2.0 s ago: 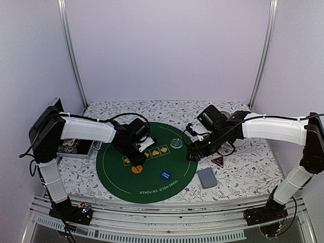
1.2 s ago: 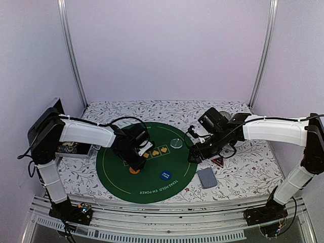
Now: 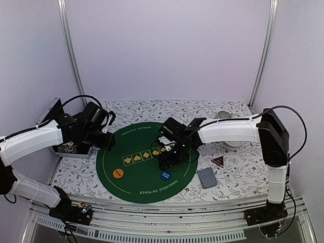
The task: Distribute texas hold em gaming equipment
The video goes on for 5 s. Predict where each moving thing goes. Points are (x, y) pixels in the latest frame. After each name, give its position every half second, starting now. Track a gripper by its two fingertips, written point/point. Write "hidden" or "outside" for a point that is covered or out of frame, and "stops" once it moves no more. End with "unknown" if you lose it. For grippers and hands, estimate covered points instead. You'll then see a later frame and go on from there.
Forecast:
orange big blind button: (118, 173) (118, 173) (118, 173) hidden hidden hidden (112, 166) stops
robot's left gripper: (106, 141)/(114, 143) (101, 130)/(110, 132) (109, 152)/(117, 154) (120, 175)/(126, 178) (126, 177)/(128, 178) (115, 174)/(116, 174) (108, 166)/(109, 166) (108, 146)/(111, 147) (101, 140)/(105, 140) (99, 136)/(103, 137) (89, 132)/(94, 132)
robot's right gripper: (160, 169)/(173, 163) (158, 176)/(171, 170) (157, 179)/(172, 173) (172, 167)/(189, 162) (180, 168)/(196, 163) (180, 167)/(196, 162) (181, 168)/(197, 162) (159, 176)/(173, 171) (154, 181)/(165, 177) (152, 170)/(171, 163) (186, 119)/(205, 120)

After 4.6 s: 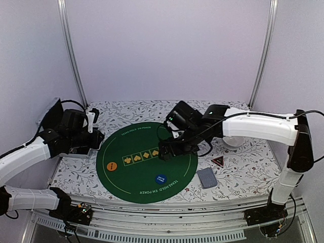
robot's left gripper: (99, 136)/(103, 137) (87, 130)/(93, 130) (81, 126)/(93, 126) (76, 126)/(92, 126) (72, 129)/(90, 129) (68, 134)/(84, 132) (65, 136)/(76, 132) (67, 147)/(77, 145) (66, 127)/(76, 124) stops
robot's right gripper: (160, 157)/(180, 151) (196, 116)/(213, 118) (214, 115)/(228, 119) (213, 117)/(226, 121) (209, 111)/(223, 113) (204, 108)/(217, 106) (199, 98)/(211, 94) (190, 86)/(203, 81) (202, 99)/(213, 103) (203, 111)/(214, 118) (189, 113)/(201, 120)

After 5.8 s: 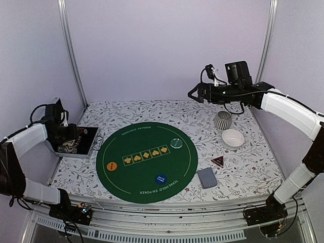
black and white poker chip stack: (74, 150) (74, 150) (74, 150) (74, 150) (74, 150) (74, 150) (74, 150) (74, 150) (75, 149) (88, 135) (102, 121)
robot's left gripper: (69, 137)/(79, 134) (68, 136)/(79, 133) (67, 136)/(76, 133) (64, 139)/(72, 138) (67, 146)/(74, 145) (69, 147)/(76, 147) (72, 147)/(78, 147) (70, 147)/(77, 147) (72, 149)/(78, 150) (72, 148)/(77, 148) (75, 113)/(80, 112)
robot's right gripper: (188, 95)/(203, 97) (203, 82)/(217, 83) (203, 81)/(217, 75) (201, 86)/(215, 79) (200, 89)/(214, 81) (201, 90)/(214, 81) (201, 90)/(214, 81) (201, 91)/(214, 81) (201, 92)/(214, 82) (201, 93)/(214, 84) (199, 88)/(211, 79)

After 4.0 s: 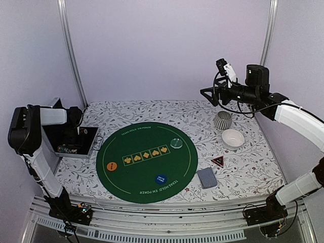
black and white poker chip stack: (74, 150) (87, 136) (101, 122) (116, 112) (123, 115) (123, 115) hidden hidden (128, 119) (128, 119) hidden
robot's left gripper: (72, 149)/(78, 150) (72, 148)/(77, 148) (75, 113)/(80, 112) (115, 110)/(119, 109) (122, 113)/(125, 111) (122, 114)/(126, 113) (123, 114)/(126, 112) (126, 116)/(129, 114) (127, 117)/(130, 116) stops
robot's right gripper: (201, 92)/(214, 82) (201, 93)/(214, 84) (199, 88)/(211, 79) (142, 125)/(152, 104) (122, 120)/(130, 105) (118, 120)/(124, 109) (120, 120)/(125, 112) (121, 120)/(128, 110) (123, 124)/(130, 113) (125, 125)/(131, 113) (124, 124)/(129, 116)

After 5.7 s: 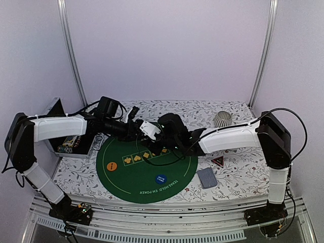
robot's left gripper: (144, 137)/(147, 136) (162, 158)/(165, 157) (164, 160)/(167, 159) (169, 163)/(172, 162) (166, 164)/(171, 162) (164, 162)/(169, 161) (162, 162)/(167, 161) (156, 156)/(161, 155) (143, 139)/(149, 138) (135, 132)/(142, 132) (132, 130)/(139, 129)
robot's right gripper: (142, 142)/(147, 135) (160, 163)/(166, 156) (162, 165)/(168, 159) (167, 168)/(173, 163) (166, 170)/(172, 164) (166, 169)/(171, 163) (167, 170)/(172, 165) (169, 170)/(174, 165) (174, 173)/(179, 168) (177, 177)/(182, 171) (175, 178)/(184, 168)

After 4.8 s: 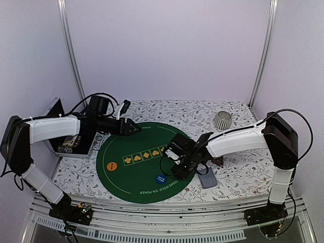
robot's left gripper: (133, 130)/(140, 129) (128, 124)/(136, 124) (69, 120)/(80, 118) (64, 143)/(71, 142) (65, 149)/(71, 149) (63, 149)/(69, 149) (66, 148)/(72, 148) (66, 149)/(72, 149) (66, 149)/(70, 149) (65, 149)/(71, 149) (67, 152)/(71, 152)
robot's right gripper: (176, 178)/(183, 170) (172, 179)/(185, 164) (184, 140)/(197, 126) (196, 139)/(209, 127) stops

